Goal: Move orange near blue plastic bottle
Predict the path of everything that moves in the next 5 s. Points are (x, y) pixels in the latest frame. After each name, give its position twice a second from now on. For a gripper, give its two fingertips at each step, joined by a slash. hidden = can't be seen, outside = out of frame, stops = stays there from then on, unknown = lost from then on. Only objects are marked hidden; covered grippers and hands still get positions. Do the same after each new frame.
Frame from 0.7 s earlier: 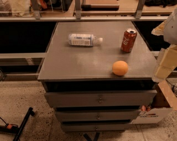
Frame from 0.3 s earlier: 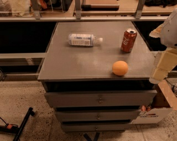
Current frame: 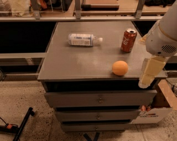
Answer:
orange: (120, 68) (120, 68) (120, 68) (120, 68) (121, 67) (121, 66) (121, 65) (119, 60) (114, 56) (108, 51) (102, 48)
robot gripper with yellow fingers: (143, 86)/(140, 41) (131, 90)/(127, 51) (125, 89)/(121, 55) (122, 87)/(119, 57) (120, 83)/(118, 58) (120, 78)/(119, 57) (120, 74)/(119, 57) (117, 68)/(116, 53) (111, 64)/(111, 49) (105, 59)/(106, 44) (99, 56)/(100, 41)

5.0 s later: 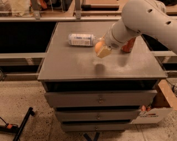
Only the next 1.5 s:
orange: (102, 48) (97, 46) (94, 44) (96, 52)
robot gripper with yellow fingers: (99, 56)/(100, 41) (95, 54)/(96, 39) (92, 52)/(93, 37) (92, 59)/(94, 36)

